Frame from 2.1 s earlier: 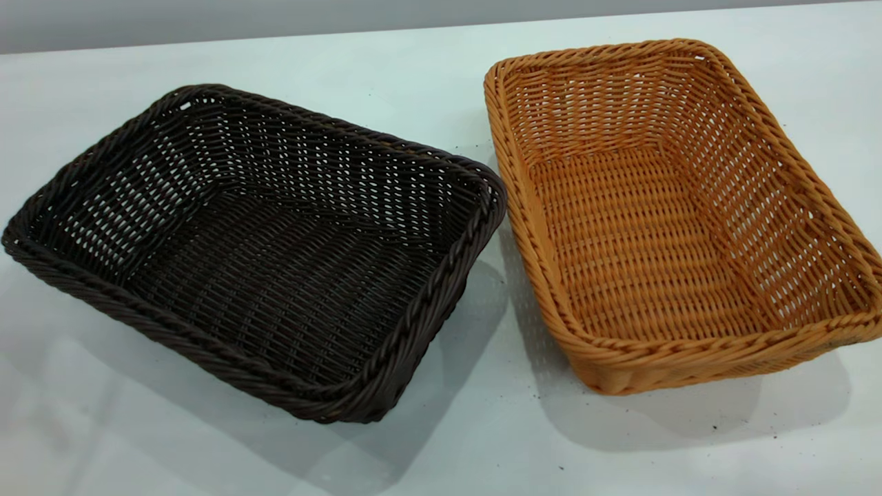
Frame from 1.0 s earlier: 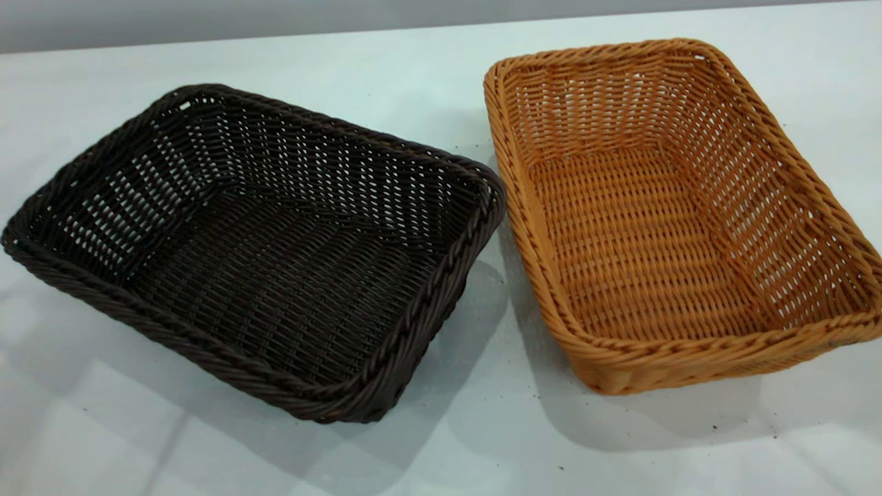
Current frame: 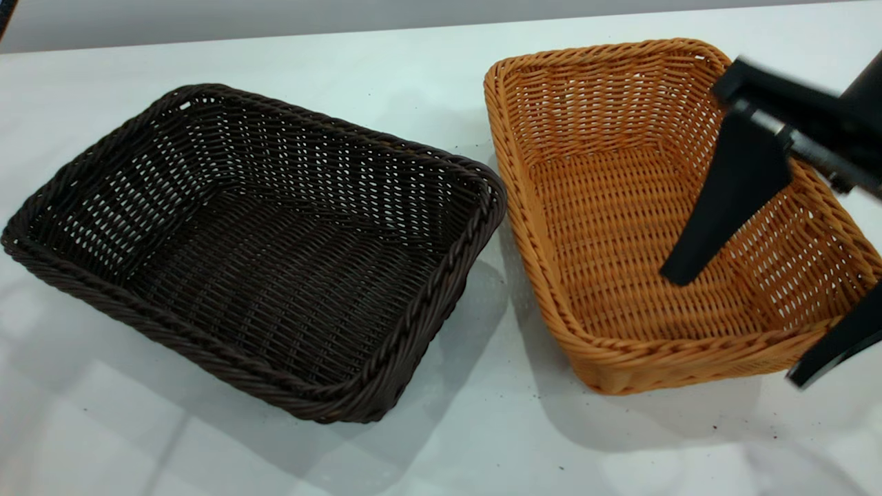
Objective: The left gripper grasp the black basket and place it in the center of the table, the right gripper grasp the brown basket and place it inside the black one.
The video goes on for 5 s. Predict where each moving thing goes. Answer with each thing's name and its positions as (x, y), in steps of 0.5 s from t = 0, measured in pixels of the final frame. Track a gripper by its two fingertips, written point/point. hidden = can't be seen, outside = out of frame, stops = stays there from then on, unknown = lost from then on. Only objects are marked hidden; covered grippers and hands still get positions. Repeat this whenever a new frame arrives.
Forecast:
brown wicker basket: (671, 218) (671, 218) (671, 218) (650, 202) (602, 165) (570, 110) (555, 16) (611, 3) (683, 0) hidden hidden
left gripper: outside outside outside outside outside outside outside outside (124, 160)/(182, 107) (77, 258)/(167, 193) (65, 336)/(146, 276)
right gripper: (673, 280)/(795, 382) (675, 293)/(789, 388) (677, 307)/(783, 394) (683, 294)/(765, 364) (701, 248)/(736, 282) (708, 168)/(729, 177) (701, 21)/(725, 27) outside outside outside outside

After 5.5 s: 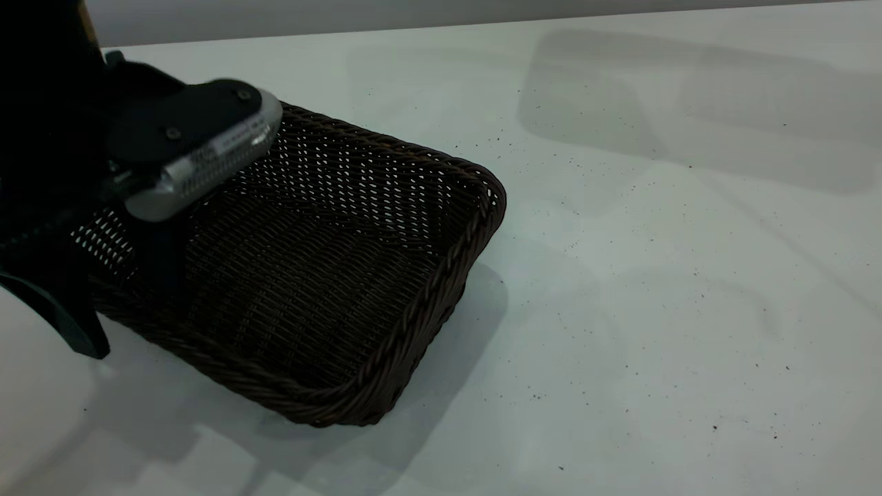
black wicker basket: (260, 255) (260, 256) (267, 256) (301, 256) (331, 254) (332, 252) (331, 257) stops
left gripper: (101, 355)/(168, 310) (124, 355)/(168, 317) (165, 355)/(188, 326) (247, 360)/(259, 333) (309, 359)/(318, 330) (316, 356)/(324, 326) (322, 364)/(339, 319) (307, 284)/(333, 230) outside outside outside

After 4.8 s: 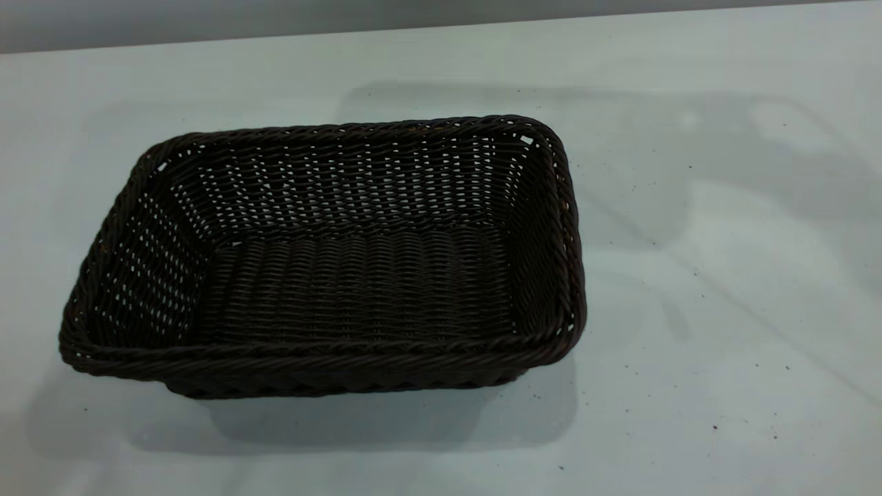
brown wicker basket: hidden (389, 11) (329, 45) (309, 99) (312, 164) (317, 190) (310, 189) (307, 191) (311, 196) (314, 201) (316, 204)
right gripper: outside outside outside outside (531, 107)/(564, 95) (526, 136)/(564, 123) (515, 133)/(564, 117) (509, 131)/(564, 114) outside outside outside

